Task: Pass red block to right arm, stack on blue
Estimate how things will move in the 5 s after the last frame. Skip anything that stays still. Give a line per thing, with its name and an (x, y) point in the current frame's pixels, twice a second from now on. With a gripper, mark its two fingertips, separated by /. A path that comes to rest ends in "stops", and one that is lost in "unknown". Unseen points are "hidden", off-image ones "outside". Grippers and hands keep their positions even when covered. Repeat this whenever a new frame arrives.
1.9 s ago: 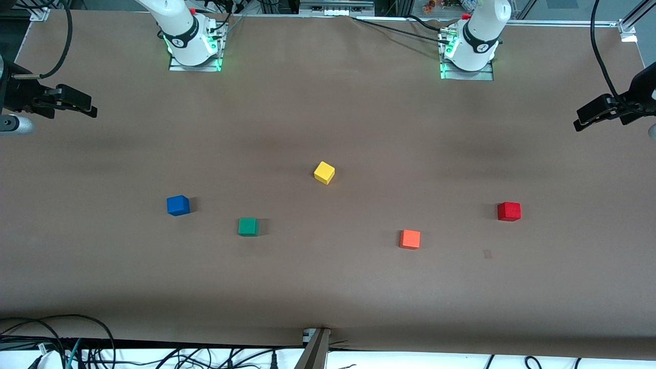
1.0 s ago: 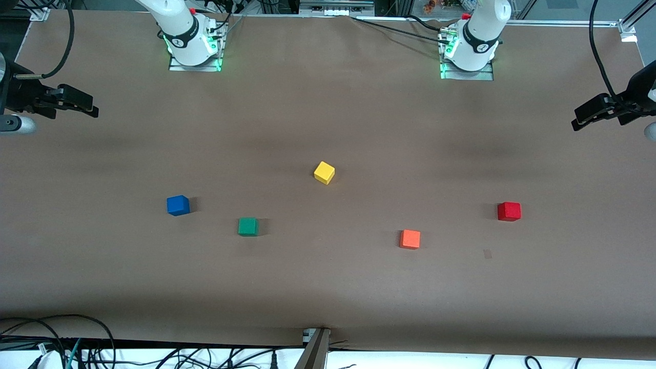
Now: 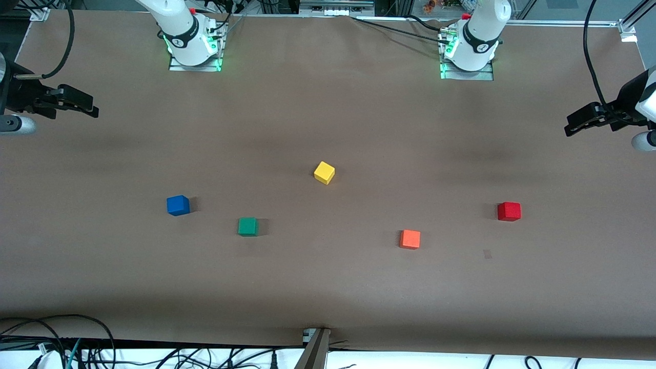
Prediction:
robot's left gripper: (568, 131)/(610, 127) (567, 131)/(609, 127) (567, 131)/(609, 127) (567, 131)/(609, 127) (567, 131)/(609, 127) (567, 131)/(609, 127) (572, 129)/(615, 124) (562, 139)/(603, 135) (578, 129)/(620, 129) (653, 115)/outside (652, 144)/outside

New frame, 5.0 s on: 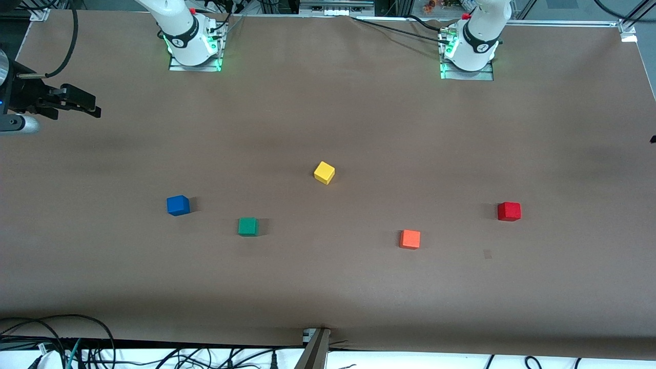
red block: (509, 211) (509, 211) (509, 211) (509, 211) (508, 211) (505, 211) (505, 210) (501, 207) (495, 205) (485, 205) (435, 211)
robot's left gripper: (652, 143)/outside (621, 167)/(637, 192) (609, 175)/(622, 201) (560, 189)/(566, 215) (520, 190)/(520, 217) (510, 193)/(511, 219) (505, 194)/(507, 220) (500, 198)/(502, 217) (495, 200)/(496, 215) (486, 200)/(486, 215) (456, 201)/(453, 220)
robot's right gripper: (59, 116)/(98, 114) (57, 118)/(96, 116) (57, 120)/(96, 118) (58, 120)/(97, 118) (62, 121)/(102, 119) (63, 122)/(102, 119) (64, 122)/(103, 119) (67, 124)/(106, 121) (71, 127)/(110, 125) (78, 132)/(116, 130) (87, 133)/(123, 130)

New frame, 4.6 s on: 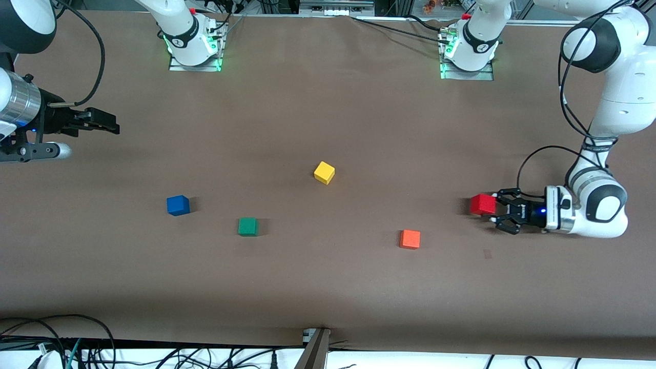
red block: (483, 205) (423, 213) (363, 220) (288, 191) (261, 177) (258, 175) (257, 174) stops
robot's left gripper: (481, 199)/(480, 215) (447, 205)/(444, 225) (365, 209)/(364, 231) (282, 181)/(283, 204) (261, 164)/(260, 188) (258, 162)/(258, 186) (258, 162)/(258, 186) (258, 162)/(258, 186) (258, 162)/(258, 186) (258, 162)/(257, 186) (261, 165)/(263, 198)
robot's right gripper: (79, 133)/(116, 130) (95, 134)/(130, 130) (149, 144)/(173, 137) (195, 156)/(203, 152) (207, 174)/(206, 172) (220, 179)/(221, 180) (239, 178)/(243, 179) (248, 175)/(254, 175) (256, 173)/(261, 173) stops

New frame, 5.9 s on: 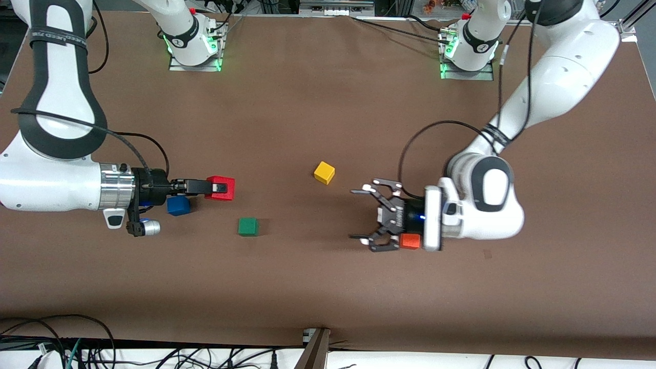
red block: (220, 188) (191, 196) (162, 204) (161, 209) (167, 207) (171, 203) stops
robot's left gripper: (353, 194)/(351, 235) (430, 213)/(431, 252) (463, 210)/(463, 244) (531, 209)/(544, 242) (577, 206)/(603, 241) (604, 184)/(638, 220) (591, 169)/(633, 204) (551, 131)/(601, 146) (550, 131)/(596, 137) (550, 132)/(596, 137) (564, 131)/(611, 134)
robot's right gripper: (216, 189)/(225, 188) (173, 195)/(189, 189) (149, 206)/(166, 200) (151, 213)/(168, 207) (159, 209)/(175, 205) (161, 204)/(178, 200) stops

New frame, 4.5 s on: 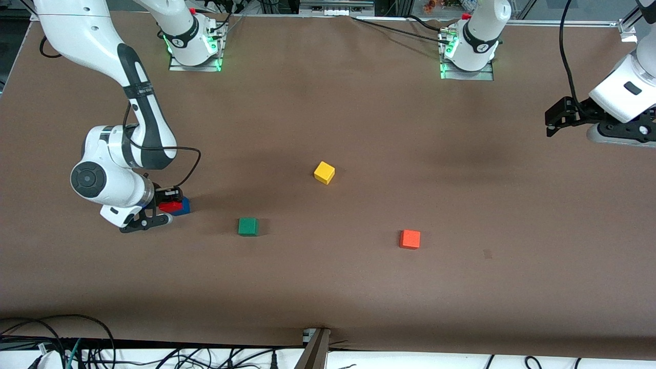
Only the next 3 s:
robot's left gripper: (550, 133)/(597, 137) (563, 130)/(611, 134) stops
robot's right gripper: (161, 204)/(178, 200) (161, 204)/(178, 200) (146, 208)/(175, 202) (100, 192)/(136, 186) (71, 167)/(110, 161) (40, 129)/(81, 123) (47, 105)/(87, 101)

